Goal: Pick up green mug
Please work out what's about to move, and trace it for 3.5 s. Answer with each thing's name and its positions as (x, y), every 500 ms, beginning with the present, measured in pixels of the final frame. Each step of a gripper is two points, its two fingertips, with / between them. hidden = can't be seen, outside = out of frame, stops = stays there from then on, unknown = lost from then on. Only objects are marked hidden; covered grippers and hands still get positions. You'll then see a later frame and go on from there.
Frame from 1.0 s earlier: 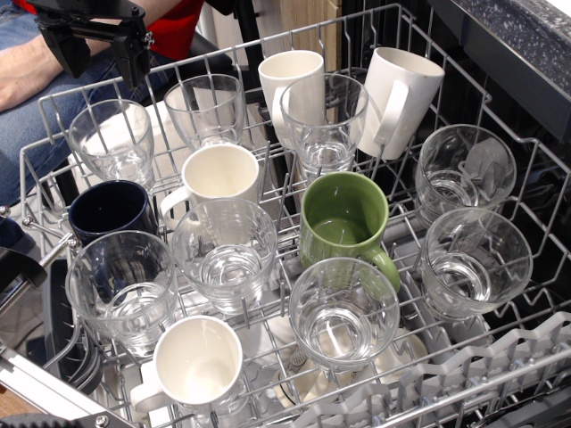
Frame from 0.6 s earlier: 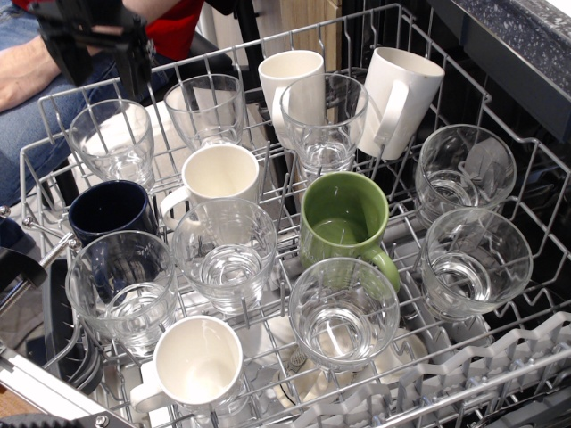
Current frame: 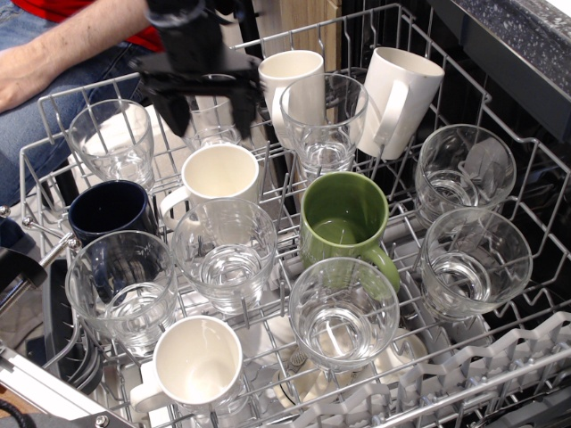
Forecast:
green mug: (345, 232) (345, 232) (345, 232) (345, 232) (345, 232) (343, 230) (340, 228) (359, 207)
black robot gripper: (179, 136)/(244, 136) (249, 176)/(314, 177) (275, 188)/(335, 186) (283, 208)/(343, 205) (273, 224)/(333, 224) (285, 231)/(319, 230) (290, 236)/(309, 232) (308, 205)/(328, 197)

